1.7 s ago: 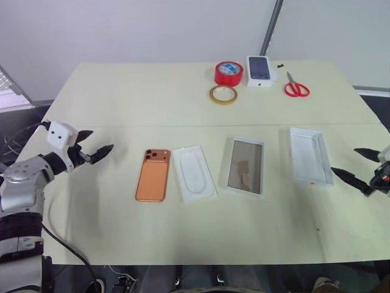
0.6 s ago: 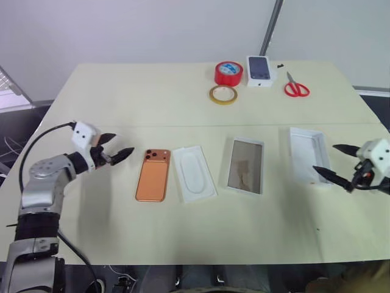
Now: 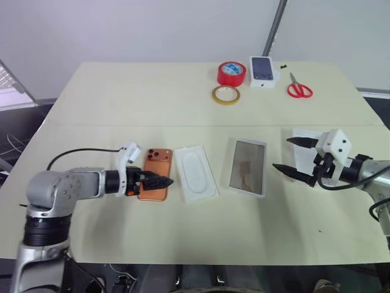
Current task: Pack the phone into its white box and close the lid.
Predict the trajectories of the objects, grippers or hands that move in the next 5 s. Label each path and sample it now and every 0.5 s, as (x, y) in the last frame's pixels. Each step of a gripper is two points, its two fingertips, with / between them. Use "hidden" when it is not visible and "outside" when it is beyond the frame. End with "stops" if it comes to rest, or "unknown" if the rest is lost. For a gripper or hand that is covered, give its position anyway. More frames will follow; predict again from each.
white insert tray: (194, 174) (195, 174) (195, 174) (197, 174) (195, 163) (199, 151) (205, 146) (212, 152) (218, 159) (218, 166) (219, 166)
white box base with brown interior: (246, 167) (246, 167) (246, 167) (246, 167) (246, 167) (239, 166) (227, 167) (218, 167) stops
left gripper: (161, 178)/(174, 181) (168, 178)/(178, 180) (176, 179)/(183, 180) (183, 179)/(187, 177) (182, 167)/(186, 166) (186, 156)/(189, 154) (191, 152)/(194, 150) (198, 157)/(200, 156) (205, 158)/(208, 157) (186, 146)/(195, 148) (153, 132)/(169, 141)
right gripper: (286, 140)/(272, 164) (286, 140)/(271, 164) (285, 141)/(270, 164) (281, 141)/(266, 164) (250, 162)/(240, 188) (236, 180)/(231, 194) (224, 188)/(223, 196) (239, 174)/(235, 190) (269, 154)/(261, 170) (245, 150)/(239, 161) (219, 160)/(218, 162)

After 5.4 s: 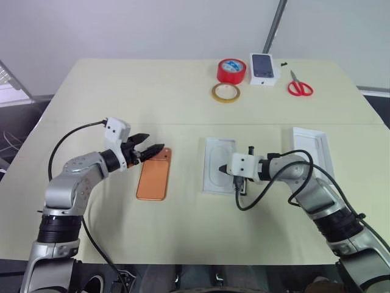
orange phone: (153, 175) (149, 175) (149, 175) (151, 175) (152, 174) (151, 174) (149, 170) (154, 166) (159, 164) (161, 160) (169, 153)
white insert tray: (219, 166) (215, 166) (215, 166) (215, 166) (215, 166) (214, 166) (213, 166) (214, 166) (215, 166) (214, 165) (206, 163)
white box base with brown interior: (219, 167) (215, 167) (215, 167) (215, 167) (215, 167) (214, 167) (213, 167) (214, 167) (215, 166) (214, 166) (206, 164)
white box lid with orange phone picture: (313, 156) (307, 154) (307, 154) (305, 154) (304, 154) (302, 154) (302, 153) (305, 154) stops
left gripper: (150, 135)/(165, 145) (133, 159)/(140, 157) (135, 164)/(141, 163) (146, 169)/(154, 167) (155, 171)/(163, 169) (156, 175)/(162, 173) (153, 172)/(158, 170) (157, 167)/(162, 165) (162, 165)/(167, 162) (164, 161)/(170, 159) (172, 155)/(178, 152)
right gripper: (219, 168)/(219, 170) (199, 143)/(198, 145) (178, 166)/(178, 169) (167, 166)/(167, 169) (167, 167)/(167, 170) (166, 168)/(166, 171) (165, 155)/(164, 159) (187, 161)/(186, 179) (206, 178)/(206, 198) (211, 185)/(210, 198) (204, 178)/(202, 198)

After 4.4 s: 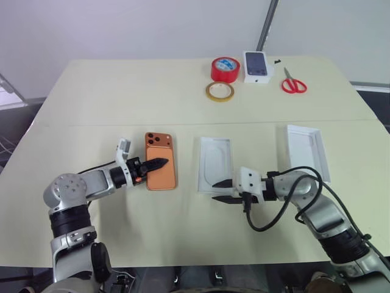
orange phone: (160, 161) (168, 154) (176, 147) (184, 151) (188, 157) (192, 158) (198, 158) (196, 159) (197, 160) (198, 161) (219, 166)
white insert tray: (215, 165) (207, 163) (200, 161) (198, 161) (198, 161) (197, 161) (197, 161) (197, 161) (199, 161) (200, 161) (220, 167)
white box base with brown interior: (215, 166) (207, 164) (200, 162) (198, 162) (198, 162) (197, 162) (197, 162) (197, 162) (199, 162) (200, 162) (220, 167)
left gripper: (163, 162)/(169, 160) (171, 156)/(177, 153) (179, 149)/(185, 147) (189, 152)/(195, 149) (196, 155)/(203, 152) (199, 157)/(206, 155) (198, 161)/(211, 159) (189, 163)/(203, 162) (173, 149)/(182, 147) (165, 152)/(168, 151) (197, 168)/(199, 167)
right gripper: (212, 186)/(211, 198) (205, 179)/(203, 198) (197, 171)/(195, 198) (216, 154)/(212, 180) (232, 140)/(223, 164) (230, 139)/(220, 163) (226, 139)/(216, 162) (226, 139)/(217, 162) (226, 140)/(216, 161) (219, 151)/(217, 156) (235, 159)/(234, 162)

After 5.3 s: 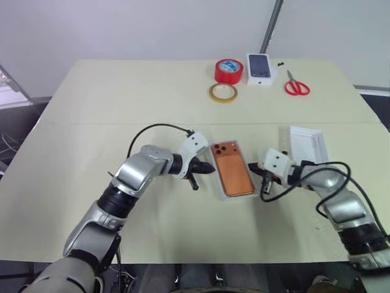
orange phone: (233, 169) (249, 172) (256, 173) stops
white insert tray: (233, 169) (249, 173) (256, 174) stops
white box base with brown interior: (233, 170) (249, 173) (256, 175) stops
white box lid with orange phone picture: (311, 156) (311, 156) (311, 156) (311, 156) (312, 156) (311, 156) (308, 154) (308, 154) (308, 152) (297, 138) (256, 107)
left gripper: (213, 170)/(216, 170) (229, 171)/(231, 171) (231, 171)/(233, 172) (210, 149)/(217, 157) (199, 135)/(209, 147) (195, 135)/(204, 151) (192, 143)/(196, 164) (194, 156)/(196, 179) (194, 154)/(197, 178) (194, 149)/(198, 172) (194, 140)/(200, 161)
right gripper: (248, 164)/(248, 166) (266, 171)/(265, 173) (275, 172)/(274, 174) (286, 159)/(278, 162) (289, 155)/(280, 158) (286, 158)/(276, 159) (286, 158)/(273, 158) (288, 157)/(271, 159) (289, 156)/(284, 157) (281, 143)/(277, 144) (247, 118)/(244, 116)

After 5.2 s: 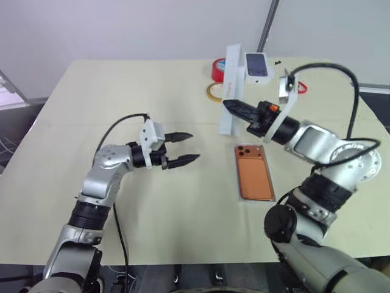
white box lid with orange phone picture: (232, 90) (216, 152) (218, 164) (230, 165) (241, 165) (250, 166) (252, 169) (254, 171) (258, 172) stops
left gripper: (193, 136)/(200, 155) (185, 132)/(195, 149) (200, 162)/(203, 164) (216, 164)/(219, 166) (231, 163)/(234, 164) (239, 163)/(241, 165) (235, 166)/(238, 167) (232, 169)/(234, 170) (238, 159)/(240, 160) (245, 146)/(247, 147) (252, 132)/(254, 133)
right gripper: (226, 105)/(223, 101) (216, 163)/(211, 162) (217, 173)/(213, 172) (231, 166)/(227, 164) (245, 156)/(242, 153) (259, 155)/(255, 154) (265, 159)/(263, 159) (272, 163)/(271, 165) (277, 158)/(276, 160) (280, 150)/(278, 152) (282, 143)/(281, 144)

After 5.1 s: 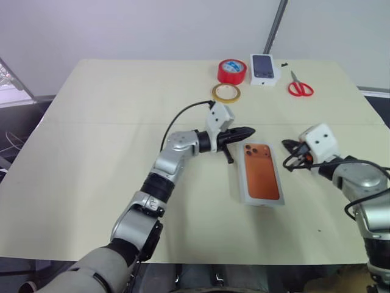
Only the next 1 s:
left gripper: (253, 129)/(255, 131) (237, 145)/(243, 158) (190, 146)/(200, 166)
right gripper: (283, 141)/(282, 143) (267, 154)/(257, 164) (275, 152)/(260, 170)

